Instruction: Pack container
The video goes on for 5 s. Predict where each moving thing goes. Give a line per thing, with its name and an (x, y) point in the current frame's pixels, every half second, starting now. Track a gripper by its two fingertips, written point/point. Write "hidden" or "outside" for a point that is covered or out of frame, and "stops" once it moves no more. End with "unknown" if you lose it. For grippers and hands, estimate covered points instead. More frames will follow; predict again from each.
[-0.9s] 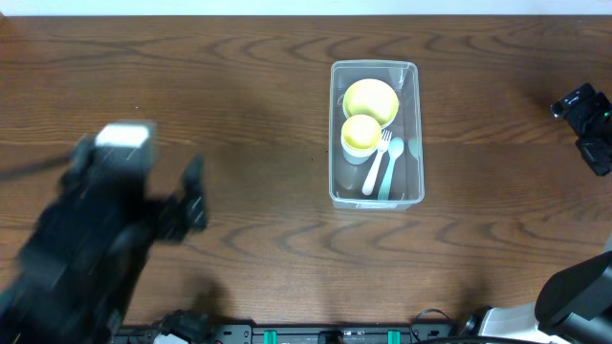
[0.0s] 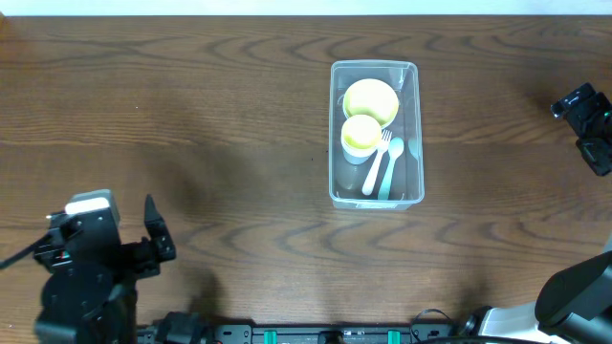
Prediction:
robot's left gripper: (79, 205)/(152, 193) (118, 213)/(177, 201) (134, 213)/(188, 202) (143, 218)/(195, 207) (148, 225)/(198, 215) (151, 236)/(200, 226) stops
robot's right gripper: (555, 110)/(585, 152) (555, 110)/(585, 152) (555, 110)/(585, 152) (555, 110)/(585, 152) (555, 110)/(585, 152) (555, 110)/(585, 152) (520, 97)/(561, 132) (473, 125)/(535, 126) (462, 200)/(519, 200) (452, 213)/(505, 214) (448, 214)/(500, 213)

